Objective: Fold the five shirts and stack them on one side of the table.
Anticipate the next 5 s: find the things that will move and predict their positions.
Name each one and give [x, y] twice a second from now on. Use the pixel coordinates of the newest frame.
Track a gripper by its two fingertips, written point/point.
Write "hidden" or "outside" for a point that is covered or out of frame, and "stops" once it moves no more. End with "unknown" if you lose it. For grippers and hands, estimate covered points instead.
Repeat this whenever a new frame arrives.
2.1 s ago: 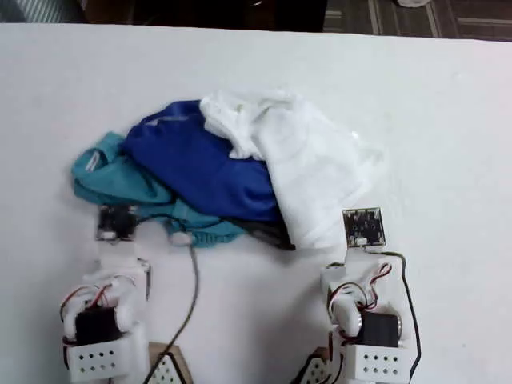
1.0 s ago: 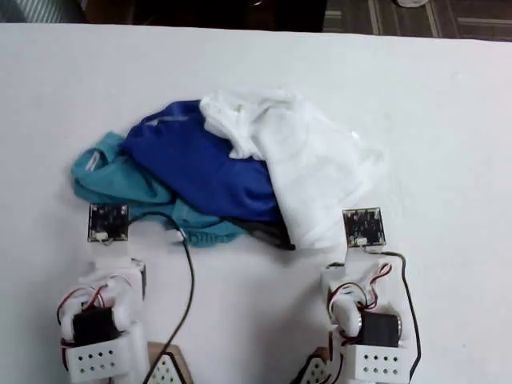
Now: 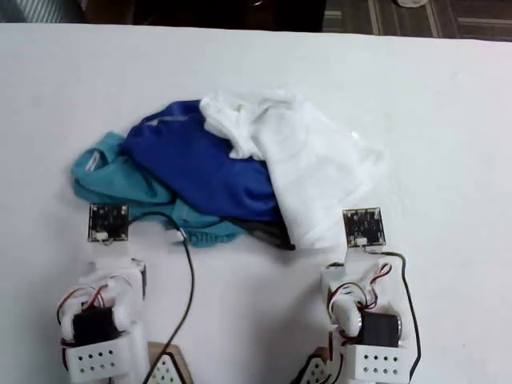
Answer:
white shirt: [302, 160] [302, 160] [302, 160] [302, 160] [302, 160] [302, 160] [302, 160] [305, 165] [203, 166] [84, 207] [55, 220]
royal blue shirt: [205, 164] [205, 164] [205, 164] [205, 164] [205, 164] [205, 164] [205, 164] [204, 166] [129, 184] hidden hidden
dark grey shirt: [230, 192] [230, 192] [230, 192] [230, 192] [230, 192] [230, 192] [230, 192] [230, 192] [187, 189] [162, 192] [158, 194]
left gripper: [117, 270]/[126, 270] [98, 251]/[114, 251] [79, 231]/[103, 231] [54, 197]/[87, 198] [47, 149]/[88, 151] [145, 131]/[187, 132] [211, 142]/[245, 147] [230, 158]/[243, 164] [101, 149]/[109, 148] outside outside
right gripper: [342, 270]/[350, 270] [331, 257]/[345, 255] [321, 244]/[339, 240] [322, 224]/[348, 216] [345, 200]/[383, 190] [384, 212]/[424, 213] [412, 222]/[447, 230] [418, 224]/[450, 234] stops

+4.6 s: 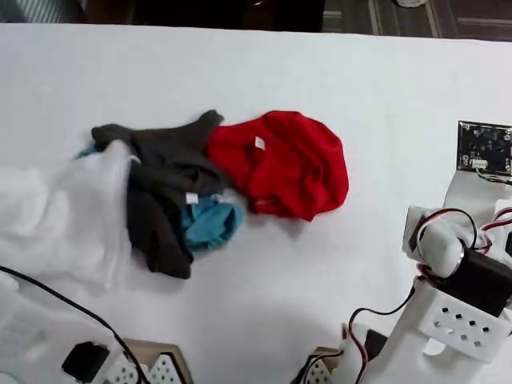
white shirt: [60, 218] [54, 220] [50, 222] [50, 222] [50, 224] stops
teal shirt: [162, 196] [162, 196] [162, 196] [164, 197] [135, 182] [70, 170] [26, 205] hidden hidden hidden hidden
dark grey shirt: [158, 194] [158, 194] [158, 194] [156, 197] [112, 177] [50, 144] hidden hidden hidden [20, 242] [20, 242]
left gripper: outside outside [105, 163]/[148, 159] [147, 188]/[171, 193] [98, 174]/[107, 175] [18, 148]/[26, 146] outside outside outside [72, 116]/[118, 93] [151, 147]/[186, 137]
right gripper: [418, 224]/[450, 234] [416, 224]/[449, 234] [415, 225]/[448, 234] [414, 227]/[447, 236] [414, 227]/[447, 237] [408, 226]/[442, 235] [393, 225]/[431, 229] [385, 224]/[422, 227] [381, 225]/[416, 229] [384, 229]/[416, 235] [399, 238]/[427, 247]

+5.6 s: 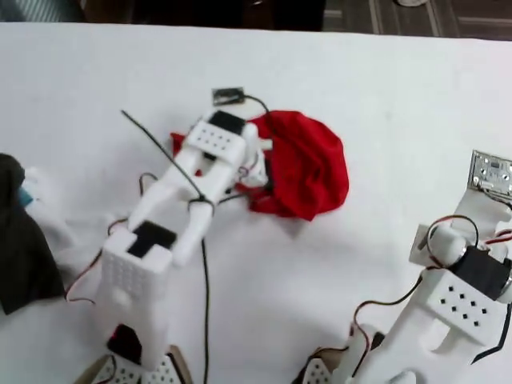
red shirt: [272, 163] [272, 163] [272, 163] [272, 163] [272, 163] [272, 163] [272, 163] [272, 163] [272, 163] [247, 181] [235, 189]
left gripper: [246, 183]/[267, 190] [254, 176]/[273, 182] [258, 174]/[274, 181] [259, 178]/[274, 186] [258, 171]/[276, 178] [258, 182]/[266, 186] [255, 174]/[263, 178] [252, 165]/[259, 169] [249, 156]/[256, 160] [152, 205]/[158, 209] [117, 216]/[139, 215]
right gripper: [417, 249]/[440, 261] [417, 249]/[440, 261] [417, 249]/[440, 261] [417, 249]/[440, 261] [417, 249]/[440, 261] [417, 249]/[440, 261] [417, 249]/[440, 261] [417, 249]/[440, 261] [417, 249]/[440, 261] [382, 223]/[413, 228] [357, 203]/[389, 203]

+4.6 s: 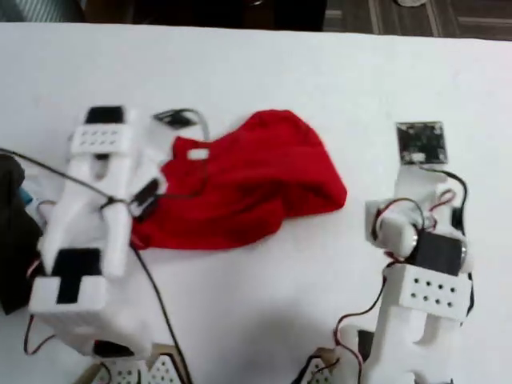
red shirt: [242, 186] [234, 190] [233, 190] [231, 188] [225, 186] [215, 187] [212, 188] [232, 189] [265, 203] [262, 219] [254, 224]
left gripper: [132, 218]/[138, 222] [114, 216]/[140, 213] [118, 223]/[133, 224] [117, 215]/[125, 219] [101, 195]/[106, 199] [73, 193]/[79, 196] [70, 192]/[75, 196] [104, 182]/[109, 185] [143, 203]/[148, 207] [109, 240]/[114, 244] [96, 254]/[102, 258]
right gripper: [374, 217]/[406, 220] [353, 199]/[385, 199] [335, 193]/[365, 191] [324, 190]/[354, 186] [324, 185]/[354, 182] [302, 163]/[331, 158] [273, 142]/[293, 137] [308, 153]/[316, 152] [358, 207]/[365, 209] [378, 218]/[403, 218] [295, 174]/[323, 166]

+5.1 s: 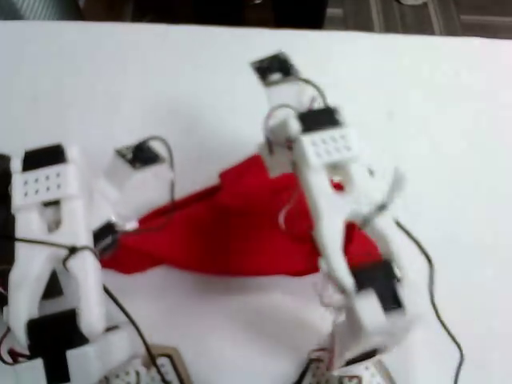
red shirt: [252, 224] [252, 224] [252, 222] [252, 221] [253, 220] [263, 185] [286, 161] [269, 206] [160, 252] [155, 253] [148, 256]
left gripper: [96, 255]/[102, 259] [96, 256]/[102, 260] [94, 236]/[99, 240] [97, 232]/[103, 236] [99, 233]/[105, 237] [104, 180]/[109, 183] [101, 110]/[109, 113] [53, 104]/[62, 103] [65, 128]/[74, 132] [34, 184]/[39, 189] [11, 202]/[16, 208]
right gripper: [274, 163]/[302, 154] [271, 159]/[286, 155] [281, 132]/[305, 128] [273, 153]/[297, 147] [276, 154]/[286, 151] [338, 86]/[346, 86] [418, 52]/[429, 52] [470, 78]/[481, 78] [419, 75]/[430, 74] [255, 206]/[279, 189] [197, 259]/[212, 237]

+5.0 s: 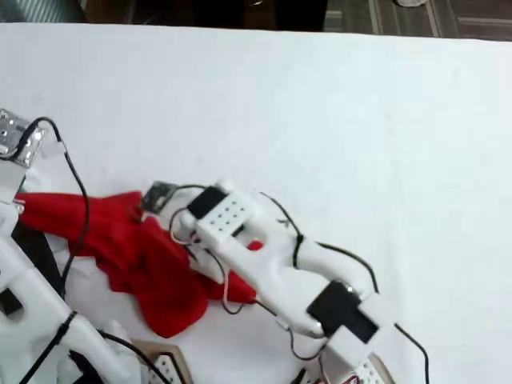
red shirt: [148, 256] [148, 256] [188, 222] [236, 199] [285, 175] [294, 170] stops
left gripper: [11, 202]/[16, 208] [11, 202]/[16, 208] [46, 214]/[50, 219] [103, 213]/[108, 218] [160, 211]/[166, 217] [172, 208]/[182, 217] [171, 203]/[187, 217] stops
right gripper: [197, 259]/[212, 237] [201, 259]/[208, 252] [273, 182]/[281, 178] [320, 161]/[331, 161] [368, 140]/[381, 143] [354, 159]/[371, 159] [324, 188]/[346, 183] [319, 198]/[342, 193] [321, 202]/[335, 199] [326, 194]/[338, 191] [326, 191]/[343, 188]

